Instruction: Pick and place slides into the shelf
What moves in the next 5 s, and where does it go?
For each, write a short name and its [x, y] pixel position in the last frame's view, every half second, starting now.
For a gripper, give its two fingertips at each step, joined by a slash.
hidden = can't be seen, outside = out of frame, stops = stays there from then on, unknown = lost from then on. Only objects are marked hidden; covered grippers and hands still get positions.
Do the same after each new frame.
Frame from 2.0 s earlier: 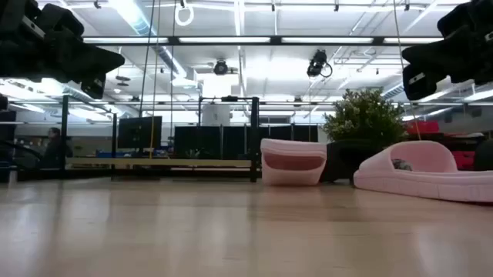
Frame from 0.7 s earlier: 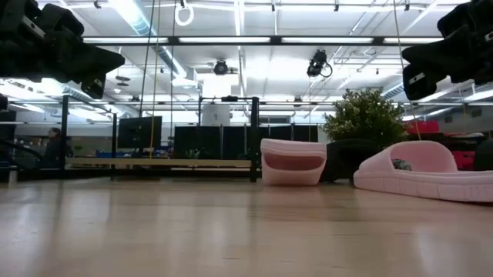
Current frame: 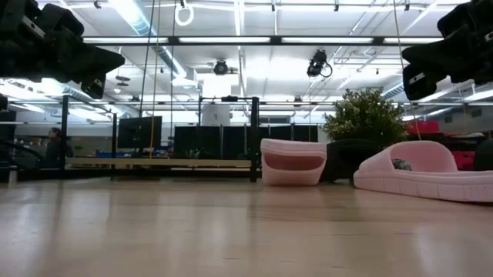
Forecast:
robot's left gripper: [124, 62]/[122, 59] [123, 61]/[122, 60] [124, 62]/[122, 59] [124, 62]/[122, 59] [123, 61]/[122, 59] [124, 62]/[121, 59] [123, 16]/[122, 15] outside outside outside outside
robot's right gripper: [404, 55]/[403, 55] [404, 55]/[403, 55] [404, 55]/[403, 55] [404, 55]/[403, 55] [404, 55]/[403, 55] [404, 55]/[403, 55] [401, 43]/[400, 44] outside outside outside outside

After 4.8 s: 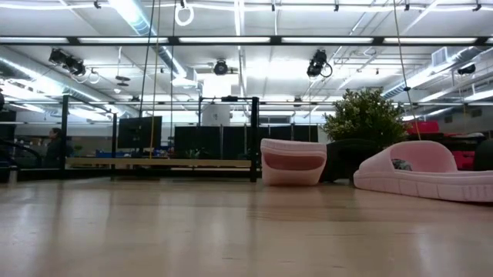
black slide sandal: [487, 162] [487, 162] [487, 162] [487, 162] [487, 162] [487, 162] [487, 162] [487, 162] [487, 162] [484, 154] [471, 117]
robot's right gripper: outside outside outside outside [407, 62]/[407, 63] [439, 86]/[439, 86] [468, 89]/[468, 90] outside outside/[487, 140] outside outside

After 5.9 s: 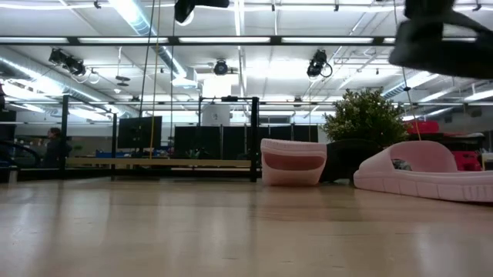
black slide sandal: [448, 51] [331, 13] [260, 23] [224, 46] [209, 65] [204, 86] [208, 105] [219, 123] [221, 132] [219, 136] [218, 138]
robot's left gripper: [225, 6]/[225, 4] [210, 14]/[210, 13] outside [148, 3]/[147, 2] [134, 14]/[133, 12] [136, 16]/[136, 15] [148, 25]/[149, 24] [152, 33]/[153, 32] stops
robot's right gripper: [425, 13]/[424, 15] outside outside [223, 21]/[223, 22] [204, 34]/[204, 35] [204, 63]/[203, 64] [214, 87]/[214, 87] [220, 99]/[220, 100] [217, 113]/[217, 114] [213, 116]/[213, 117] [215, 119]/[215, 119]

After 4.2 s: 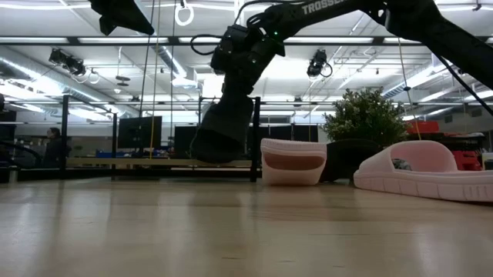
black slide sandal: [221, 132] [217, 138] [219, 138] [222, 138] [225, 138] [235, 143] stops
wooden shelf with black frame: [162, 152] [164, 152] [164, 152] [166, 152] [168, 152] stops
robot's left gripper: [152, 33]/[152, 32] [152, 32]/[152, 32] [152, 33]/[152, 32] [152, 33]/[152, 32] [150, 35]/[150, 34] [150, 35]/[150, 34] [149, 36]/[150, 35] [149, 36]/[149, 36] [148, 37]/[148, 37] [145, 40]/[146, 39] [145, 41]/[145, 40]
robot's right gripper: [215, 114]/[215, 114] [214, 118]/[214, 118] [216, 119]/[215, 119] [221, 121]/[221, 121] [225, 118]/[225, 119] [227, 125]/[227, 125] [226, 137]/[224, 137] [234, 139]/[234, 139] [222, 125]/[221, 125] [225, 116]/[224, 116] [252, 60]/[252, 62]

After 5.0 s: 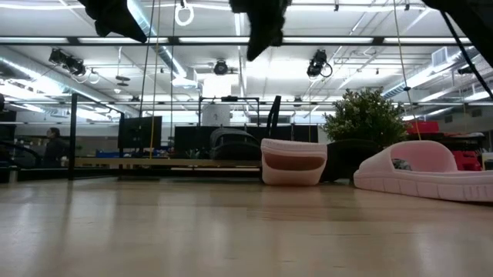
black slide sandal: [342, 162] [342, 162] [342, 162] [342, 162] [342, 162] [342, 162] [342, 162] [342, 161] [341, 160] [332, 154] [324, 139]
pink slide sandal: [293, 162] [293, 162] [293, 162] [293, 162] [293, 162] [293, 162] [293, 162] [293, 162] [293, 162] [290, 164] [279, 165]
robot's left gripper: [145, 41]/[145, 40] [145, 39]/[145, 38] [149, 32]/[149, 31] [160, 17]/[160, 15] [160, 16]/[160, 15] [160, 16]/[160, 15] [163, 18]/[163, 16] [177, 25]/[178, 23] [183, 22]/[183, 21] stops
robot's right gripper: [252, 60]/[252, 62] [338, 71]/[340, 72] [383, 98]/[388, 99] [382, 127]/[395, 135] [369, 130]/[394, 152] [367, 138]/[385, 161] [360, 132]/[374, 152] [358, 139]/[373, 158] [360, 147]/[364, 151] [348, 127]/[351, 131] [339, 103]/[342, 107]

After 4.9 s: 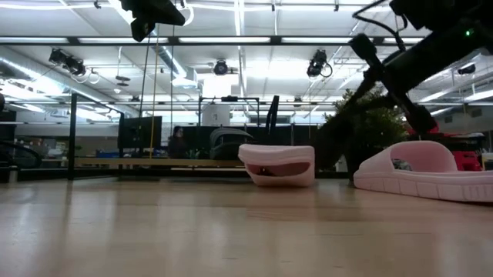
black slide sandal: [324, 147] [328, 108] [298, 80] [267, 53] [243, 62] [229, 77] [219, 84] [210, 83] [208, 82] stops
robot's left gripper: [182, 23]/[183, 21] [182, 23]/[183, 22] [183, 23]/[183, 22] [183, 25]/[183, 24] [176, 38]/[176, 37] [170, 48]/[171, 46] [179, 39]/[179, 38] [189, 41]/[187, 40] [199, 51]/[196, 53] [208, 36]/[206, 40] [220, 42]/[217, 46]
robot's right gripper: [341, 110]/[344, 114] [340, 63]/[344, 67] [328, 12]/[331, 15] [288, 22]/[290, 24] [254, 35]/[256, 35] [249, 61]/[250, 60] [236, 58]/[237, 58] [228, 54]/[230, 55] [227, 54]/[229, 54] [227, 54]/[228, 54] [223, 51]/[224, 52]

